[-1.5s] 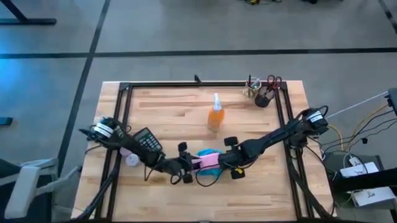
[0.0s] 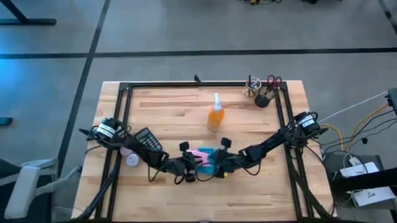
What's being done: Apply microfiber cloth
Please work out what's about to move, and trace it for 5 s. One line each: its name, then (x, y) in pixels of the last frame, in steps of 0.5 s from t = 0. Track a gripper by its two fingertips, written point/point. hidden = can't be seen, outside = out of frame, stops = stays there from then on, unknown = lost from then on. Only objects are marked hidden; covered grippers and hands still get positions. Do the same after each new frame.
smartphone in pink case: (198, 157) (198, 156) (198, 155) (199, 155) (200, 155) (205, 157) (202, 160) (199, 163) (196, 165) (197, 166) (198, 169)
teal microfiber cloth: (209, 161) (209, 161) (209, 161) (209, 161) (209, 161) (211, 164) (209, 166) (208, 168) (207, 170) stops
left gripper: (202, 161)/(202, 157) (201, 161)/(201, 158) (200, 162)/(200, 158) (198, 160)/(198, 157) (193, 155)/(194, 153) (197, 157)/(198, 155) (197, 156)/(199, 151) (198, 155)/(200, 147) (197, 154)/(199, 145) (194, 156)/(194, 149) (197, 162)/(196, 152)
right gripper: (209, 162)/(209, 155) (210, 163)/(210, 156) (212, 164)/(212, 156) (214, 164)/(214, 157) (216, 164)/(216, 160) (215, 164)/(215, 161) (211, 165)/(211, 162) (206, 166)/(206, 164) stops

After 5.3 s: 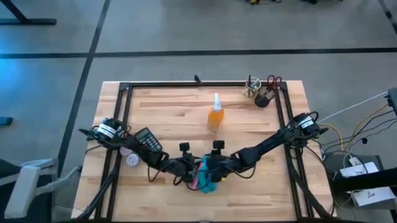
smartphone in pink case: (197, 175) (198, 180) (197, 181) (195, 180) (192, 176) hidden hidden hidden hidden (195, 163) (195, 162)
teal microfiber cloth: (207, 173) (206, 170) (206, 171) (201, 170) (197, 167) (194, 170) (194, 161) (196, 157) (200, 159) (206, 159) (206, 162)
left gripper: (200, 165)/(201, 159) (198, 167)/(198, 156) (199, 172)/(199, 161) (199, 173)/(199, 165) (194, 170)/(194, 164) (185, 167)/(185, 162) (177, 181)/(177, 177) (185, 169)/(184, 165) (196, 165)/(195, 162) (185, 172)/(185, 167) (194, 171)/(192, 168)
right gripper: (202, 165)/(202, 163) (198, 158)/(198, 155) (201, 169)/(201, 166) (197, 172)/(197, 169) (198, 164)/(198, 162) (193, 169)/(193, 166) (190, 164)/(190, 161) (188, 162)/(188, 160) (190, 162)/(190, 160) (207, 156)/(207, 154) (195, 164)/(195, 161)

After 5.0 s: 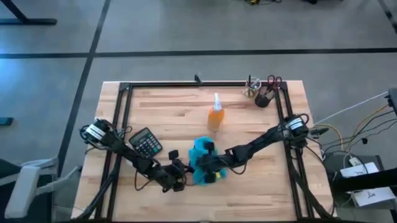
smartphone in pink case: (195, 162) (195, 162) (195, 162) (195, 163) (194, 164) (193, 166) (191, 169) (199, 167) (211, 164) (213, 164) (214, 164)
teal microfiber cloth: (206, 162) (207, 157) (216, 153) (214, 158) (212, 163) (210, 166) (208, 169) (215, 168) (227, 164) stops
left gripper: (194, 171)/(192, 168) (192, 171)/(192, 168) (192, 173)/(190, 170) (192, 165)/(191, 162) (193, 158)/(192, 155) (195, 155)/(195, 151) (199, 157)/(199, 154) (192, 155)/(192, 151) (201, 150)/(201, 148) (215, 155)/(215, 152) (216, 154)/(216, 151)
right gripper: (195, 164)/(195, 161) (198, 150)/(198, 147) (213, 149)/(213, 146) (206, 157)/(206, 154) (198, 165)/(198, 162) (192, 171)/(192, 168) (189, 173)/(189, 171) (198, 170)/(197, 168) (208, 167)/(208, 165) (211, 169)/(210, 167) (215, 163)/(214, 160)

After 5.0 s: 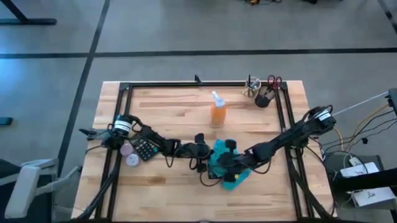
smartphone in pink case: (214, 164) (214, 164) (210, 159) (208, 157) (212, 159) (216, 164) (219, 166) (222, 164) (220, 161) (215, 159) (212, 158)
teal microfiber cloth: (229, 164) (221, 173) (222, 173) (223, 172) (221, 172) (228, 177) (231, 179) (245, 176) (258, 174) (264, 173) (267, 173)
left gripper: (216, 154)/(216, 151) (219, 154)/(219, 151) (214, 149)/(214, 146) (198, 165)/(197, 163) (205, 167)/(205, 164) (209, 165)/(209, 162) (214, 158)/(214, 156) (215, 155)/(215, 153) (209, 153)/(208, 150) (199, 148)/(198, 145) (187, 142)/(186, 139)
right gripper: (215, 163)/(214, 160) (206, 174)/(206, 171) (210, 174)/(210, 172) (208, 167)/(208, 164) (203, 167)/(203, 165) (210, 173)/(209, 171) (213, 175)/(212, 172) (225, 173)/(224, 171) (236, 169)/(235, 167) (241, 163)/(239, 161) (238, 159)/(236, 156)

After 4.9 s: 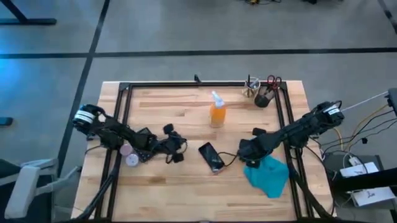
teal microfiber cloth: (267, 173) (267, 173) (267, 173) (267, 173) (267, 173) (267, 173) (269, 165) (272, 156) stops
left gripper: (187, 141)/(186, 139) (187, 143)/(187, 141) (188, 143)/(188, 142) (189, 143)/(189, 142) (187, 143)/(187, 142) (182, 144)/(182, 142) (179, 137)/(179, 135) (177, 128)/(177, 126) (169, 118)/(169, 116) (162, 115)/(161, 114) (158, 120)/(158, 118)
right gripper: (241, 160)/(239, 157) (226, 156)/(225, 153) (215, 157)/(215, 154) (209, 160)/(209, 158) (217, 157)/(216, 154) (242, 158)/(240, 156) (248, 154)/(247, 151) (250, 149)/(248, 145) (233, 151)/(233, 148) (240, 141)/(240, 139) (246, 132)/(246, 130)

